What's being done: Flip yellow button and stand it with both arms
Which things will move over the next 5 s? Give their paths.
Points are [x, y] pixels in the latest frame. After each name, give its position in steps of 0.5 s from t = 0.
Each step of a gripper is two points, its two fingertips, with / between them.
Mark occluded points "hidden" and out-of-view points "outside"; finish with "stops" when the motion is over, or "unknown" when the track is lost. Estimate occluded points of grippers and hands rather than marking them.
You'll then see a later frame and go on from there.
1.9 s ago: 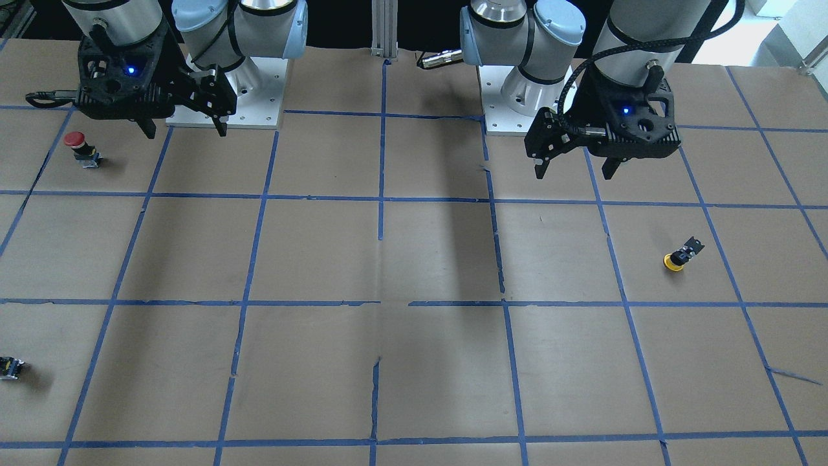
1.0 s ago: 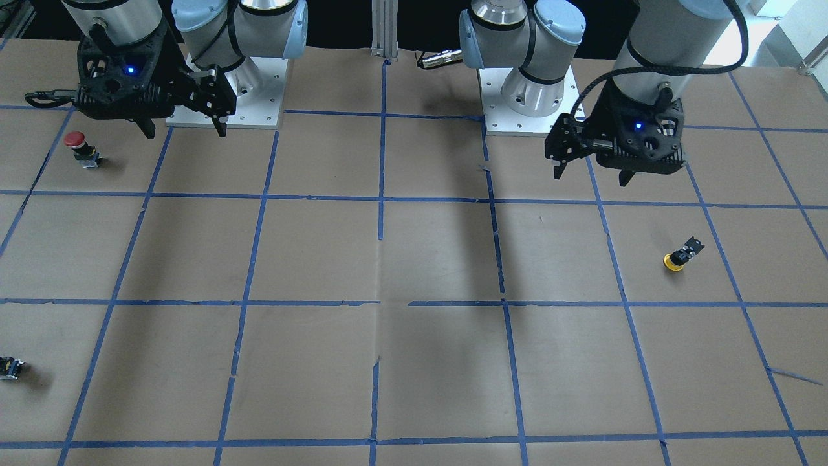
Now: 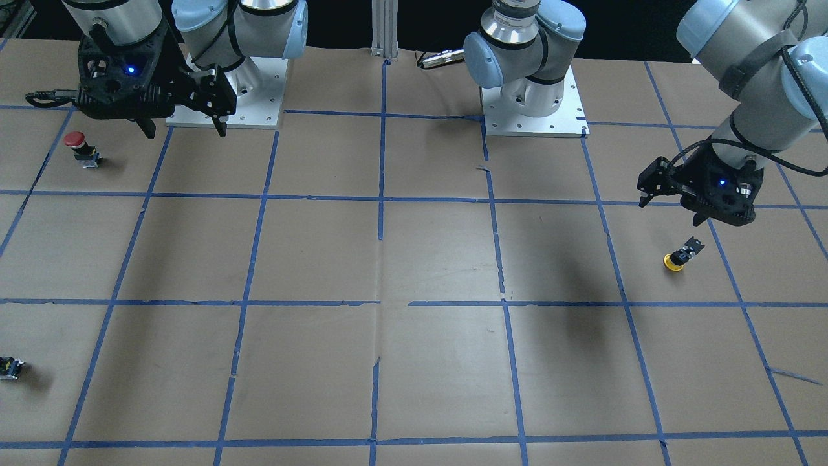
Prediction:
yellow push button: [683, 255] [683, 255] [683, 255] [683, 254] [682, 249] [681, 244] [650, 231] [544, 196] [439, 160] [399, 127] [359, 93]
robot's left gripper: [696, 226]/[648, 208] [729, 252]/[684, 228] [710, 257]/[671, 231] [708, 264]/[673, 239] [703, 264]/[678, 246] [694, 254]/[680, 244] [678, 236]/[663, 225] [570, 213]/[557, 200] [459, 165]/[448, 149] [405, 117]/[397, 99] [374, 96]/[368, 77]
robot's right gripper: [221, 132]/[156, 134] [219, 135]/[154, 136] [219, 141]/[156, 136] [218, 147]/[159, 134] [223, 160]/[166, 146] [222, 166]/[166, 150] [219, 172]/[173, 152] [247, 177]/[221, 150] [262, 175]/[250, 143] [268, 170]/[268, 134] [281, 140]/[284, 107]

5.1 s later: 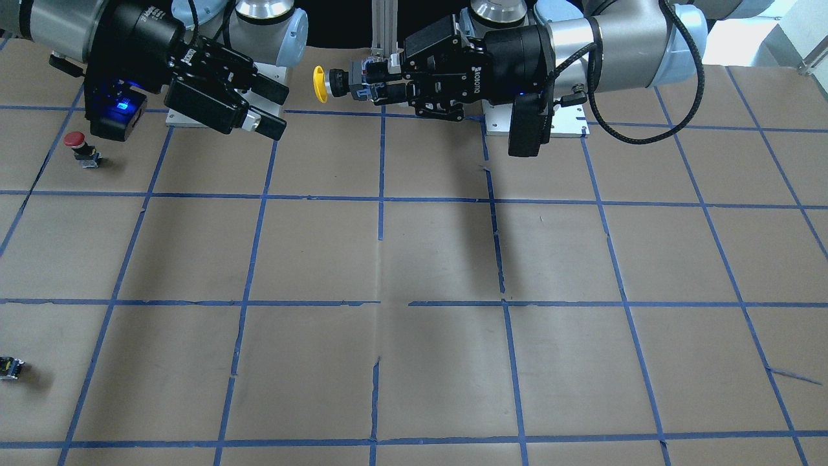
yellow push button: [348, 83] [347, 83] [347, 83] [347, 81] [348, 78] [349, 75] [332, 84] [270, 126] [208, 168] [131, 201] [88, 221]
robot's left gripper: [371, 95]/[365, 76] [369, 93]/[363, 74] [369, 96]/[363, 76] [369, 95]/[363, 76] [369, 95]/[363, 75] [369, 95]/[363, 75] [382, 106]/[367, 61] [399, 132]/[374, 88] [451, 172]/[407, 145] [548, 182]/[490, 175] [579, 175]/[517, 170]
robot's right gripper: [284, 129]/[287, 96] [296, 106]/[299, 70] [312, 93]/[313, 58] [329, 91]/[326, 56] [334, 89]/[332, 62] [338, 83]/[336, 67] [335, 85]/[334, 69] [266, 131]/[269, 115] [195, 175]/[188, 164] [127, 204]/[107, 197] [92, 236]/[68, 230]

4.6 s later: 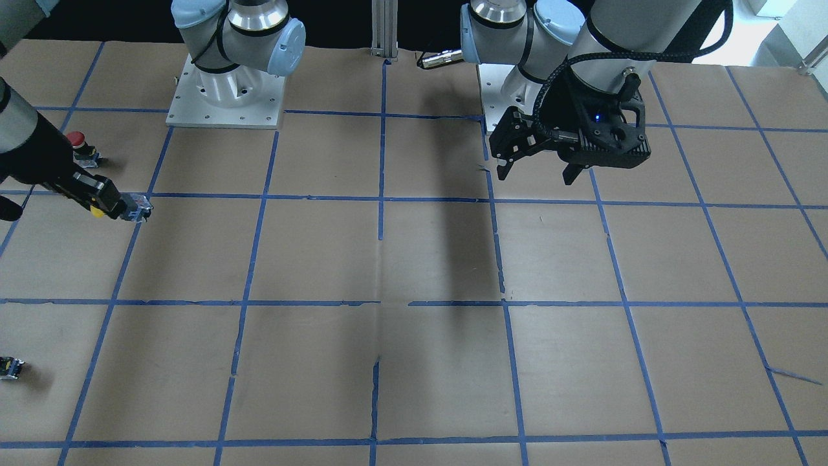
yellow push button: [120, 206] [82, 224] [44, 242] [37, 249] [41, 251] [46, 253] [49, 253] [53, 252] stops
robot's left gripper: [557, 181]/[498, 175] [582, 176]/[520, 171] [589, 177]/[526, 174] stops
robot's right gripper: [120, 211]/[99, 203] [87, 237]/[63, 232] [45, 247]/[19, 243] [35, 254]/[9, 250] [42, 255]/[16, 251] [50, 256]/[25, 252] [50, 255]/[25, 251] [53, 254]/[28, 250] [63, 253]/[24, 246] [63, 246]/[7, 235] [41, 230]/outside

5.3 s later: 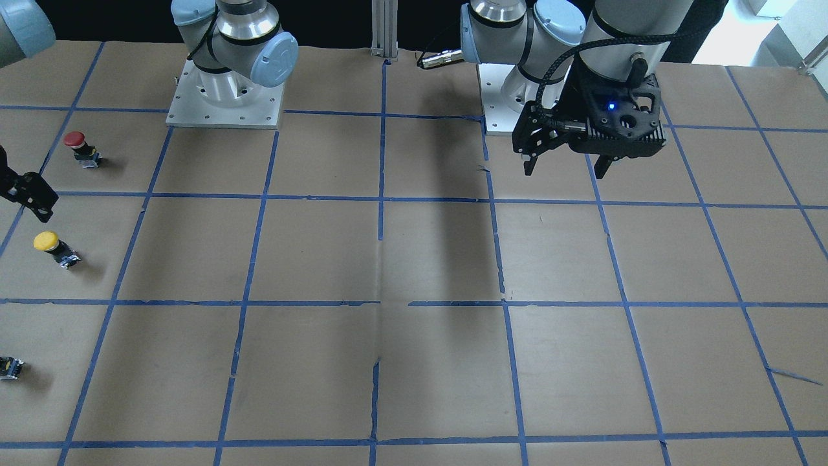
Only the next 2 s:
robot's right gripper: [47, 218]/outside [116, 183]/[58, 172] [208, 134]/[145, 130] [216, 126]/[152, 122] [225, 124]/[162, 122]

